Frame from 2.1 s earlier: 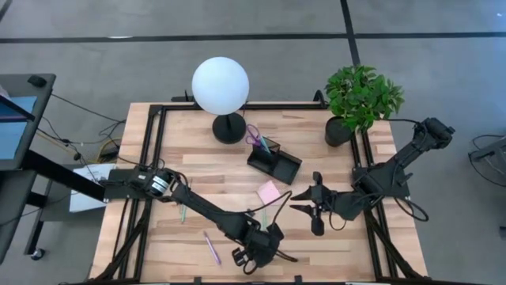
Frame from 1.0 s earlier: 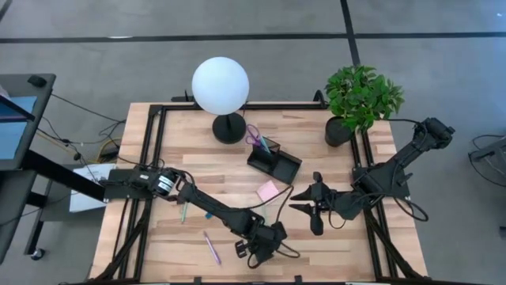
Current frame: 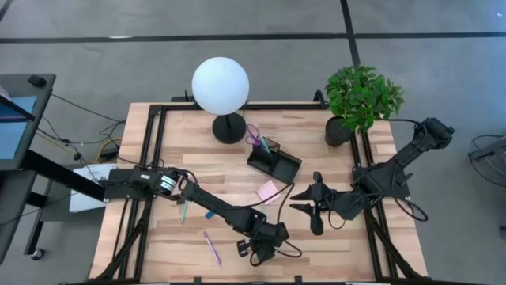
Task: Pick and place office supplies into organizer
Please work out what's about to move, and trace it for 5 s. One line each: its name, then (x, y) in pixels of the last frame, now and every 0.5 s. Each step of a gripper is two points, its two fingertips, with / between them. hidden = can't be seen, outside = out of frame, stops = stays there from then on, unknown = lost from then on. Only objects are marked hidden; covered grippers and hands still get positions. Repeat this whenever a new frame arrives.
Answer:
robot's left gripper: (270, 249)/(265, 251) (272, 252)/(268, 254) (272, 254)/(268, 256) (272, 253)/(269, 255) (279, 246)/(279, 246) (277, 244)/(277, 244) (278, 244)/(273, 248) (277, 239)/(271, 244) (279, 242)/(274, 245) (279, 242)/(275, 245) (276, 241)/(275, 241)
robot's right gripper: (289, 205)/(290, 200) (289, 205)/(290, 199) (289, 205)/(290, 199) (289, 205)/(290, 199) (289, 205)/(290, 199) (303, 214)/(304, 208) (297, 231)/(298, 226) (297, 229)/(298, 224) (298, 231)/(299, 226) stops

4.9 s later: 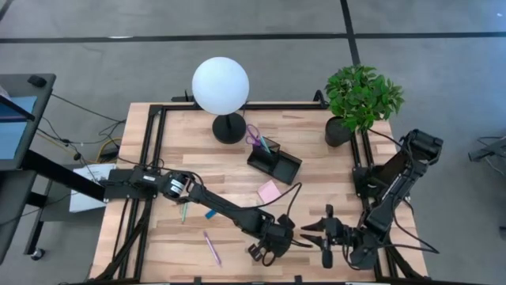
robot's left gripper: (277, 241)/(276, 243) (282, 239)/(281, 239) (282, 222)/(282, 222) (275, 228)/(275, 228) (264, 212)/(264, 212) (226, 169)/(226, 169) (205, 179)/(205, 179) (206, 183)/(207, 184) stops
robot's right gripper: (300, 235)/(300, 229) (300, 235)/(300, 229) (310, 238)/(311, 232) (308, 250)/(309, 244) (278, 234)/(280, 229) (268, 234)/(270, 229) (269, 232)/(271, 228) (268, 228)/(271, 224) (270, 225)/(272, 221) (273, 228)/(276, 225) (277, 225)/(279, 222)

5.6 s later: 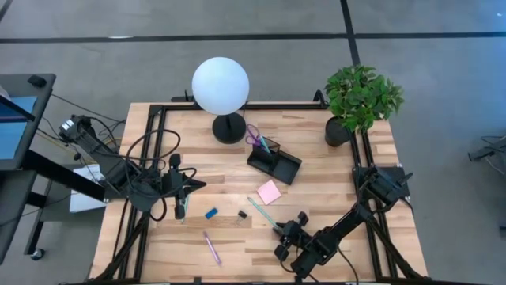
mint green pen: (264, 214) (264, 214) (264, 214) (264, 212) (263, 211) (257, 201) (270, 169) (279, 154) (275, 154) (271, 157) (267, 161)
robot's right gripper: (274, 226)/(278, 221) (271, 224)/(276, 218) (272, 222)/(276, 216) (272, 219)/(276, 215) (273, 217)/(273, 216) (263, 208)/(264, 207) (273, 166)/(273, 166) (287, 158)/(288, 158) (283, 158)/(285, 156) (279, 156)/(282, 154) (280, 170)/(282, 167)

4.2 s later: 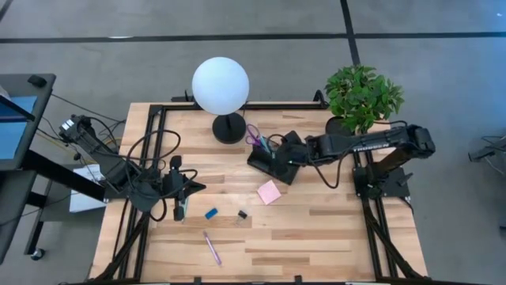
mint green pen: (274, 156) (270, 158) (265, 164) (265, 168) hidden hidden hidden hidden hidden hidden hidden
robot's right gripper: (280, 155)/(283, 152) (279, 164)/(282, 162) (280, 166)/(282, 163) (283, 174)/(284, 170) (281, 177)/(283, 169) (272, 174)/(275, 164) (273, 173)/(275, 167) (267, 173)/(267, 172) stops

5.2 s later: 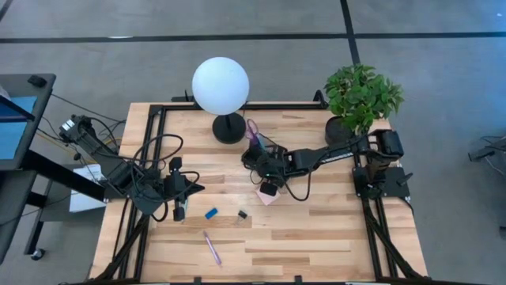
mint green pen: hidden hidden hidden hidden hidden hidden hidden (272, 172) (267, 165) (260, 151) (261, 152)
robot's right gripper: (263, 170)/(264, 169) (261, 178)/(261, 176) (261, 176)/(262, 175) (261, 175)/(262, 171) (259, 176)/(261, 171) (252, 171)/(254, 165) (254, 167)/(255, 163) (253, 164)/(254, 163) (246, 152)/(246, 152) (233, 126)/(233, 126) (242, 129)/(243, 129)

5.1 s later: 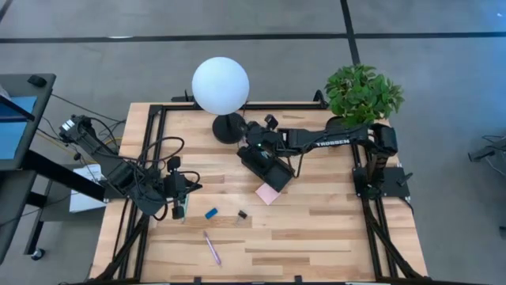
mint green pen: (262, 152) (261, 151) (255, 146) (255, 146) (254, 145) (252, 142) (250, 140) stops
pink sticky note pad: (268, 193) (269, 193) (269, 193) (269, 193) (269, 195) (269, 196) (269, 197) hidden hidden (266, 205) (266, 205)
robot's left gripper: (202, 186)/(202, 186) (202, 186)/(202, 186) (202, 186)/(202, 186) (202, 186)/(202, 186) (202, 186)/(202, 186) (202, 186)/(203, 186) (202, 186)/(202, 186) (203, 188)/(203, 188) (206, 194)/(206, 194) (196, 182)/(199, 186) (183, 181)/(190, 185)
robot's right gripper: (245, 132)/(246, 131) (247, 137)/(251, 132) (258, 177)/(259, 177) (273, 188)/(273, 188) (281, 188)/(281, 188) (282, 178)/(282, 178) (271, 186)/(271, 186) (267, 195)/(267, 195) (263, 207)/(263, 207) (256, 224)/(256, 224) (261, 231)/(261, 231)

